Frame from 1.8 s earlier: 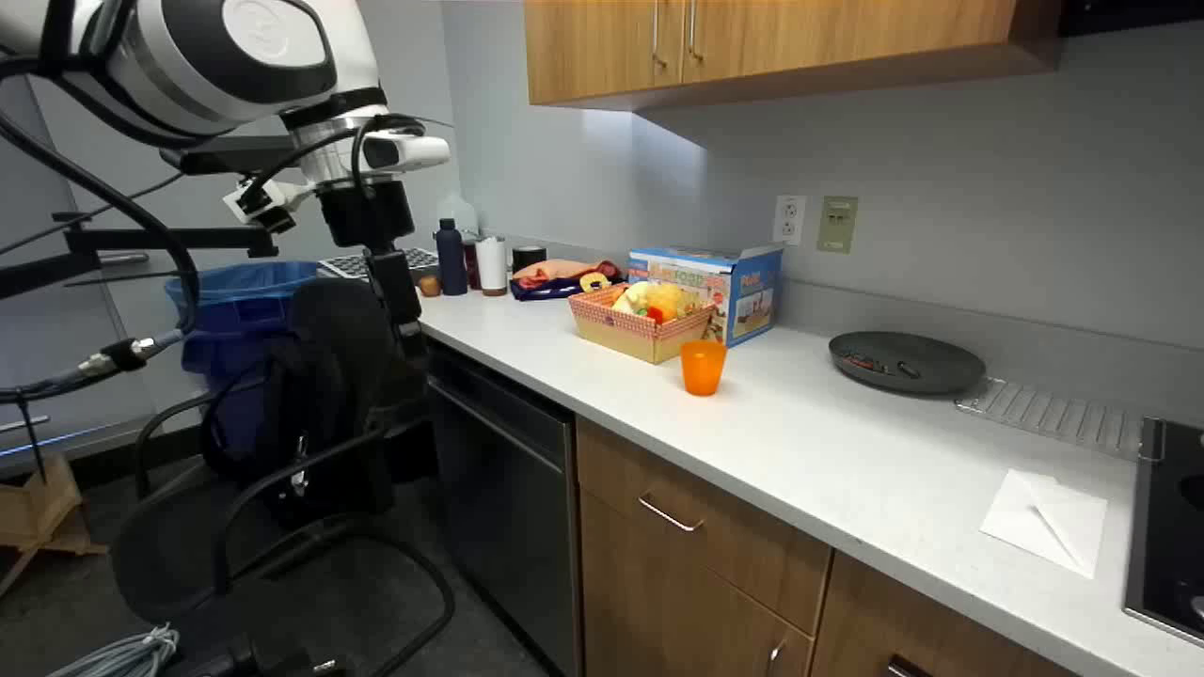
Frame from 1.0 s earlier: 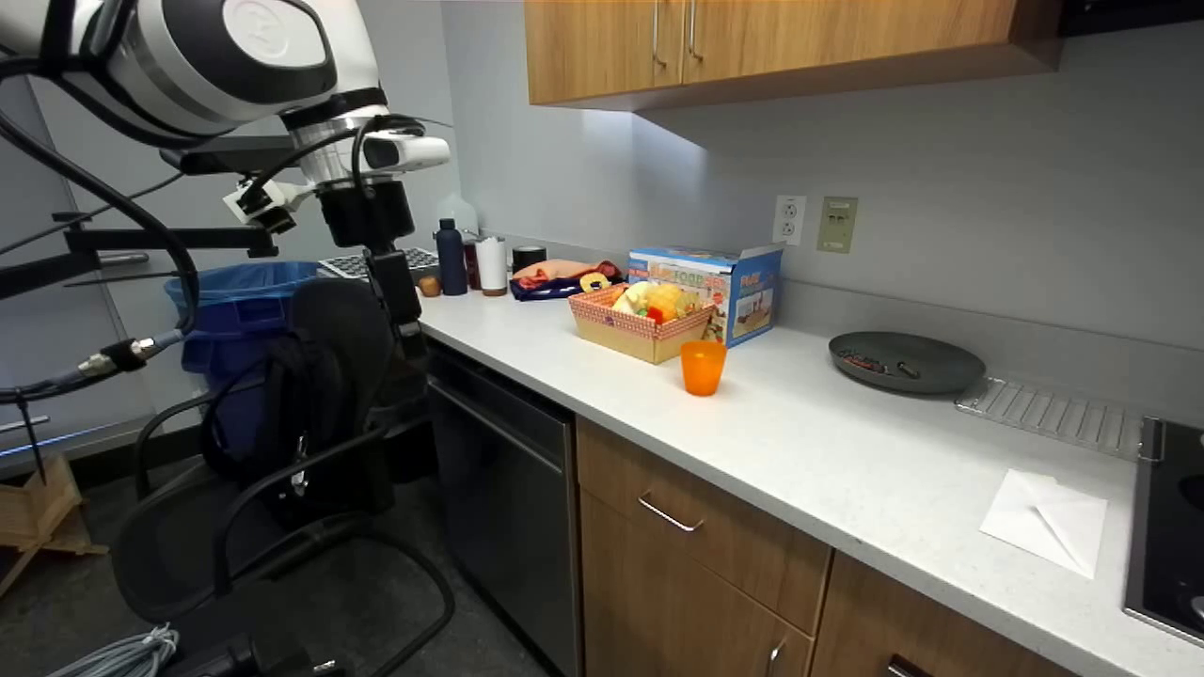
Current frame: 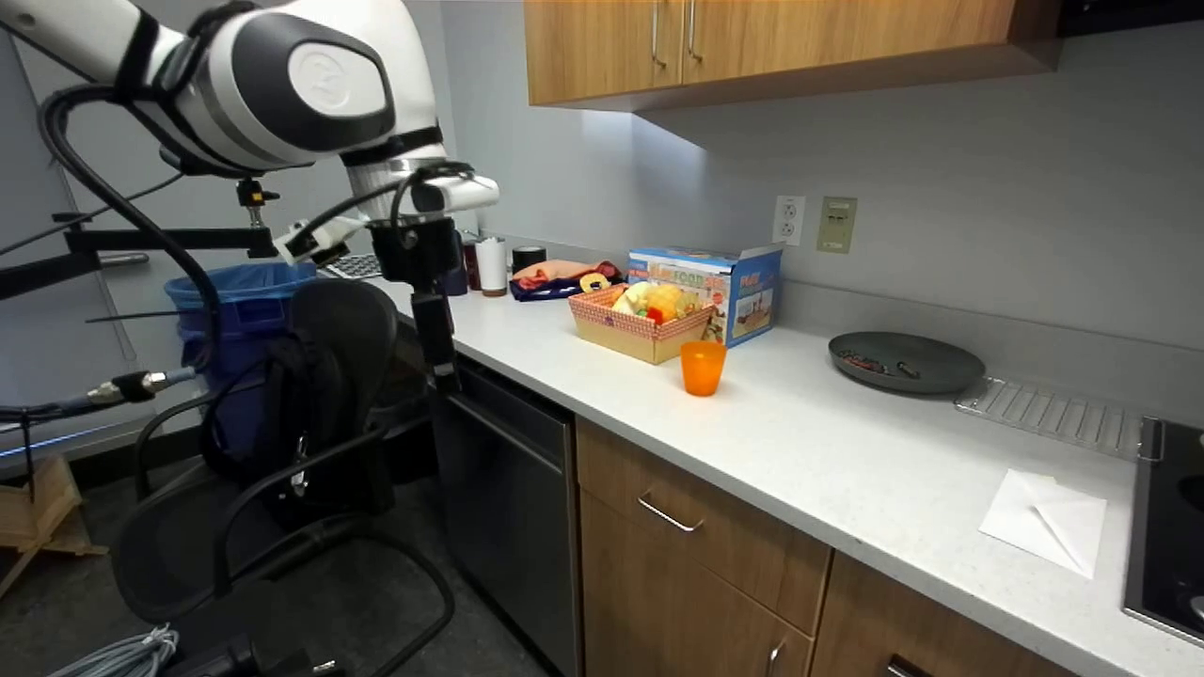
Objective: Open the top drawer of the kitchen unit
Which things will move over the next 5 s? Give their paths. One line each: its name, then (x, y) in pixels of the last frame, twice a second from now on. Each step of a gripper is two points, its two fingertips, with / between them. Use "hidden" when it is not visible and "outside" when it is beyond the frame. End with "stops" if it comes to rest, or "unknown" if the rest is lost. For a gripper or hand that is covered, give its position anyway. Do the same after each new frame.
gripper: (454, 391)/(449, 364) (503, 443)/(508, 405) (488, 441)/(509, 405) (473, 442)/(499, 410) (482, 445)/(507, 412) (625, 542)/(647, 492) (680, 598)/(700, 538) (666, 593)/(690, 535) (629, 574)/(662, 522) (595, 545)/(629, 497) (580, 518)/(612, 471)

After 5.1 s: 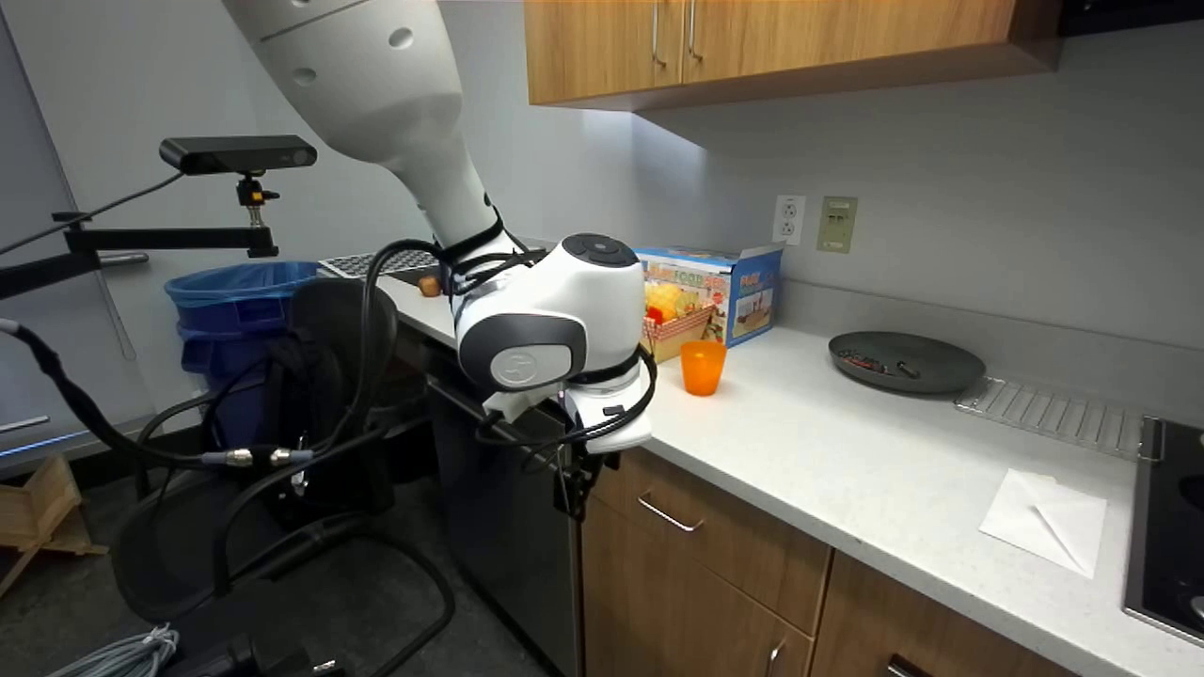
gripper: (579, 515)/(611, 469) (583, 528)/(615, 479) (612, 548)/(642, 498) (633, 548)/(664, 499) (632, 572)/(664, 522) (633, 564)/(665, 514) (639, 558)/(670, 509) (639, 569)/(672, 520) (634, 591)/(669, 543) (616, 580)/(653, 531) (600, 537)/(638, 485)

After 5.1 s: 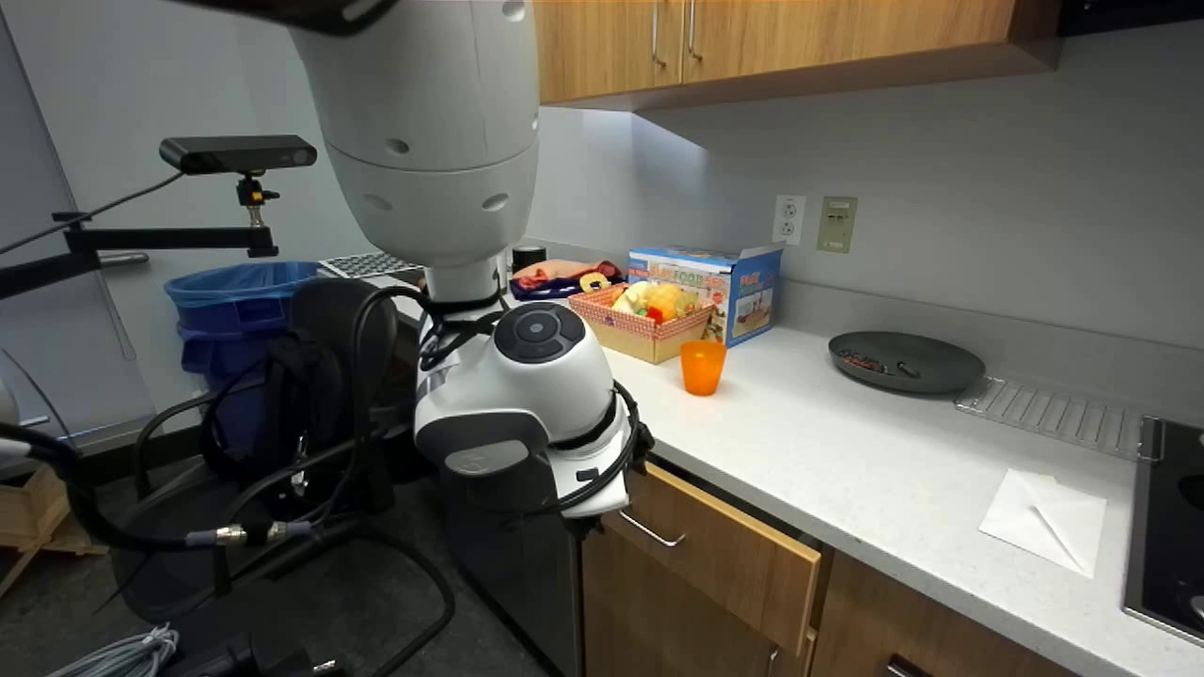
wooden drawer with white interior and metal handle: (685, 534) (685, 534) (685, 534) (685, 534) (685, 534) (685, 534) (685, 534) (685, 534) (678, 541) (667, 549) (645, 559)
gripper: (600, 525)/(638, 473) (617, 506)/(653, 452) (642, 526)/(679, 471) (644, 528)/(679, 476) (642, 531)/(677, 480) (645, 525)/(679, 475) (652, 529)/(685, 480) (651, 535)/(685, 486) (643, 539)/(679, 490) (613, 571)/(655, 520) (567, 633)/(620, 578)

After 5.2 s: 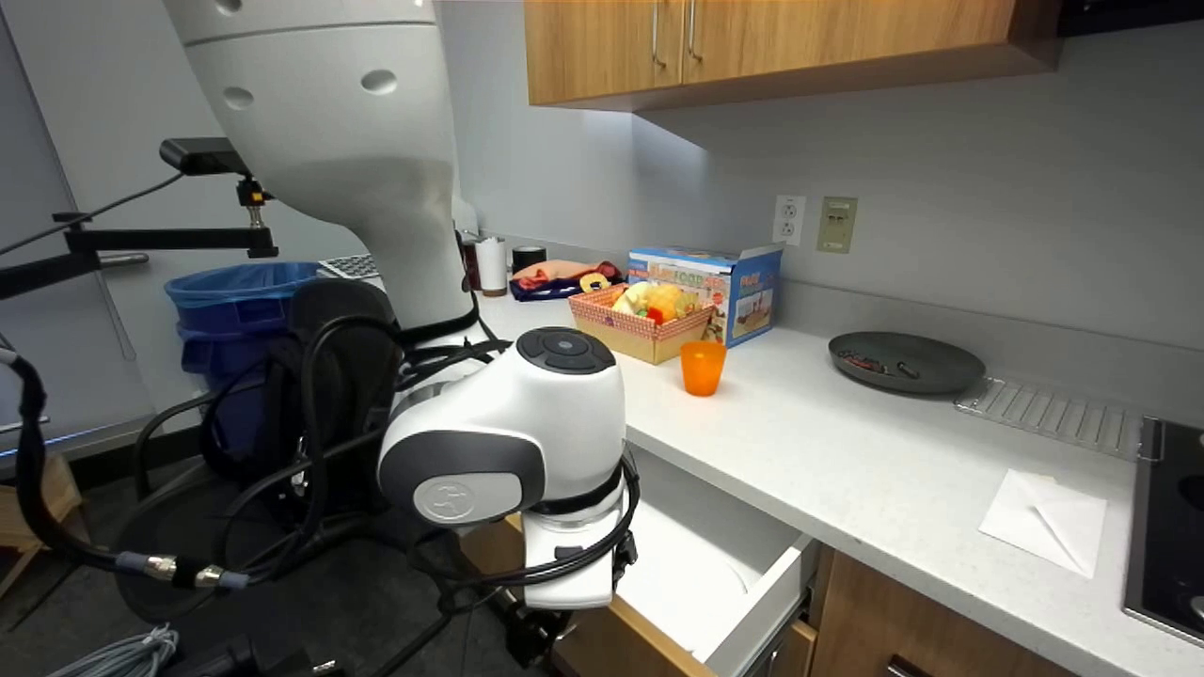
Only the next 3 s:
gripper: (548, 657)/(605, 600) outside/(600, 642) outside/(631, 628) (587, 609)/(642, 533) (573, 506)/(624, 433) (560, 494)/(614, 421) (560, 494)/(614, 421)

